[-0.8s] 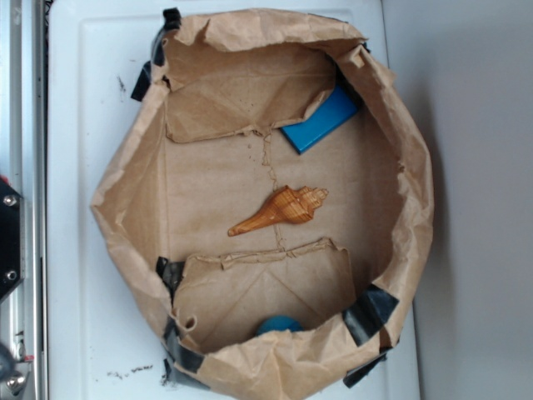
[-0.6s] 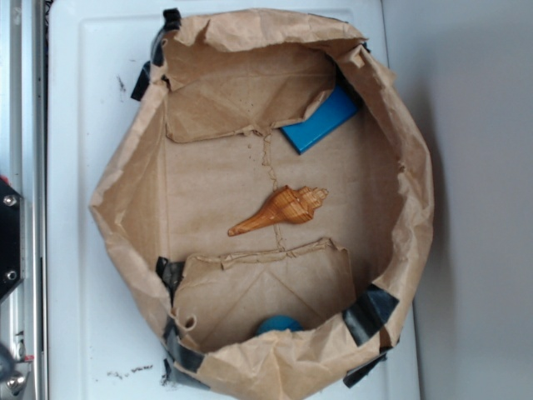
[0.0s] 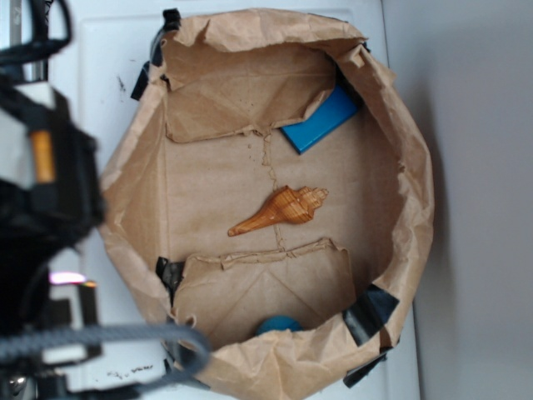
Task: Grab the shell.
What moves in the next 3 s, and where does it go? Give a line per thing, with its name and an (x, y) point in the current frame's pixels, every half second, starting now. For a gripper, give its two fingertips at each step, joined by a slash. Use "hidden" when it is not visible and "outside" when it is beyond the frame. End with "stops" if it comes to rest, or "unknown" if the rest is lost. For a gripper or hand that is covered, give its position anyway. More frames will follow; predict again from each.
robot gripper: (21, 183)/(21, 308) (94, 173)/(94, 284) (182, 165)/(182, 254) (254, 167)/(256, 239) (291, 175)/(298, 233) (278, 182)/(287, 222) (225, 185)/(227, 225)

